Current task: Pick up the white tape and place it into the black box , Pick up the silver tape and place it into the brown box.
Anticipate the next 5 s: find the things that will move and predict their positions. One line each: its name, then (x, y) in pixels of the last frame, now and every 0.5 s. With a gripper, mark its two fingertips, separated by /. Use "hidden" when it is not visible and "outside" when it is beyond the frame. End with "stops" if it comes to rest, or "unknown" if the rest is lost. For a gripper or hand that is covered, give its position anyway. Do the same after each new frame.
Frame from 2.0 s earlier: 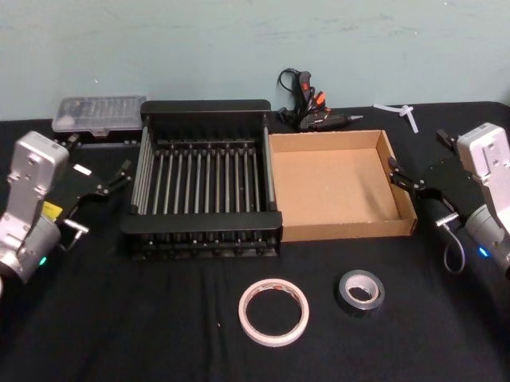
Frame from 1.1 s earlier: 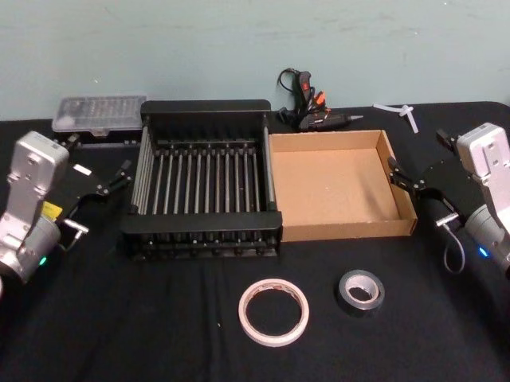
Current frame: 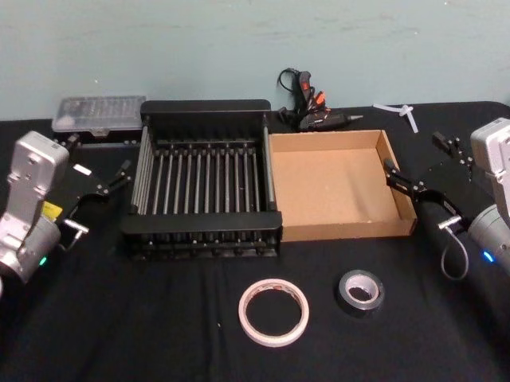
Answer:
silver tape roll: (361, 292) (361, 292) (361, 292) (361, 292) (361, 292) (361, 292) (361, 292) (361, 292) (365, 290) (368, 283) (368, 245)
robot's right gripper: (388, 155)/(434, 133) (377, 176)/(423, 155) (364, 217)/(408, 197) (362, 251)/(405, 232) (356, 272)/(397, 250) (357, 277)/(397, 255) (356, 281)/(395, 259) (358, 280)/(393, 260) (367, 274)/(384, 264) (373, 270)/(380, 266) (377, 229)/(384, 225)

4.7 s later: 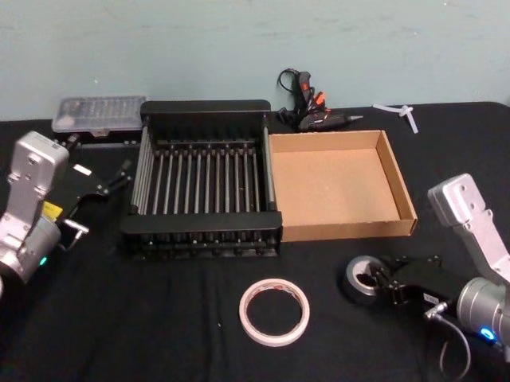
silver tape roll: (367, 279) (369, 223) (365, 171) (352, 148) (344, 159) (343, 169) (349, 170) stops
robot's right gripper: (373, 261)/(380, 257) (379, 206)/(386, 201) (374, 150)/(381, 146) (358, 127)/(365, 123) (347, 145)/(354, 141) (345, 147)/(355, 140) (336, 152)/(363, 134) (330, 156)/(369, 130) (332, 153)/(372, 128) (329, 181)/(369, 156) (310, 235)/(348, 208)

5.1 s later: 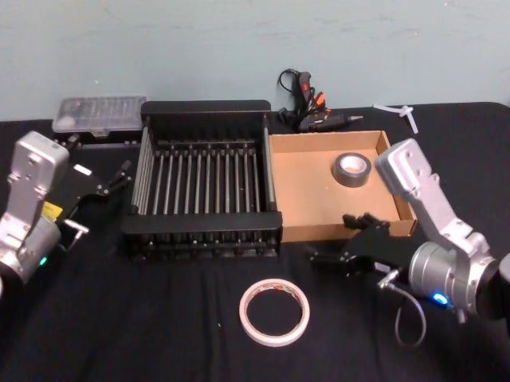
white tape roll: (274, 312) (274, 312) (274, 312) (274, 312) (274, 312) (274, 312) (274, 315) (273, 318) (273, 322) (271, 307) (269, 287)
robot's right gripper: (305, 244)/(342, 217) (287, 275)/(323, 245) (277, 290)/(311, 255) (272, 293)/(306, 259) (270, 302)/(303, 268) (268, 306)/(302, 273) (268, 307)/(301, 274) (274, 300)/(295, 278) (283, 292)/(290, 286) (284, 290)/(288, 286) (283, 262)/(286, 258)

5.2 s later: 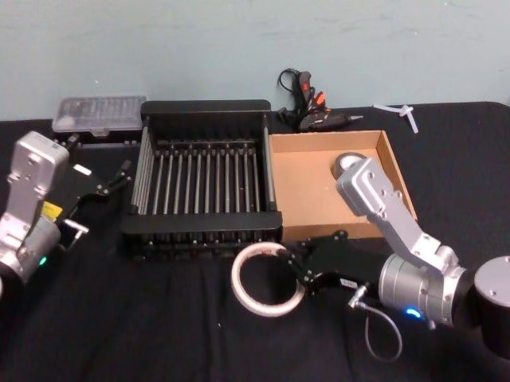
white tape roll: (269, 279) (263, 222) (254, 169) (234, 152) (221, 160) (220, 170) (225, 181) stops
robot's right gripper: (281, 248)/(285, 243) (280, 189)/(284, 184) (271, 135)/(275, 131) (248, 118)/(252, 114) (231, 134)/(235, 130) (230, 136)/(235, 132) (221, 143)/(240, 123) (215, 150)/(248, 117) (231, 135)/(267, 102) (310, 121)/(354, 94) (356, 147)/(402, 126)

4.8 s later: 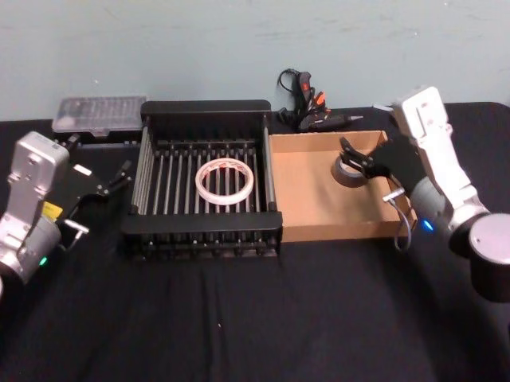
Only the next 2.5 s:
robot's right gripper: (344, 133)/(389, 111) (360, 154)/(406, 135) stops

